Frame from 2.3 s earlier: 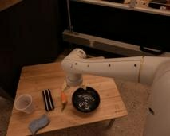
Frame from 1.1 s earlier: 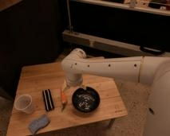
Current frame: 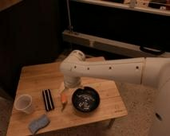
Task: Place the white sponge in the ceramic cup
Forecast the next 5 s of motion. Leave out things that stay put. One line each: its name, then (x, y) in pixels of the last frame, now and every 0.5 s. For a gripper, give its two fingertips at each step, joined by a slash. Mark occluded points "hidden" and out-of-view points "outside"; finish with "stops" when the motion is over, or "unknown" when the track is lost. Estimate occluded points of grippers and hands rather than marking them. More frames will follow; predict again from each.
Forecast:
robot's right gripper: (62, 92)/(81, 87) (53, 108)/(69, 92) (52, 111)/(67, 93) (45, 109)/(54, 86) (42, 102)/(47, 79) (42, 99)/(44, 77) (45, 102)/(43, 80) (46, 111)/(43, 88) (44, 118)/(40, 96) (39, 124)/(35, 103) (34, 132)/(29, 110)

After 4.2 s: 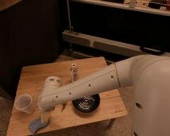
blue-grey sponge: (39, 124) (39, 124) (39, 124) (39, 124) (39, 124) (39, 124) (40, 124) (42, 117) (37, 104) (28, 100) (17, 100)
robot's right gripper: (42, 120)/(38, 99) (37, 128)/(32, 106) (33, 134)/(28, 112) outside/(28, 117) outside/(29, 118) outside/(29, 121) (31, 131)/(30, 126) (33, 120)/(32, 115) (30, 104)/(30, 98) (17, 97)/(17, 92) (5, 99)/(6, 93)

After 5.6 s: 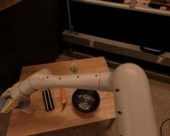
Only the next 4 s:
blue-grey sponge: (12, 103) (15, 105) (16, 105) (17, 105) (18, 104) (20, 103) (23, 102) stops
robot's right gripper: (1, 104)/(1, 99) (4, 106)/(4, 101) (6, 106)/(6, 101) (7, 112)/(7, 94) (8, 112)/(10, 91) (10, 112)/(13, 91) (11, 111)/(14, 90) stops

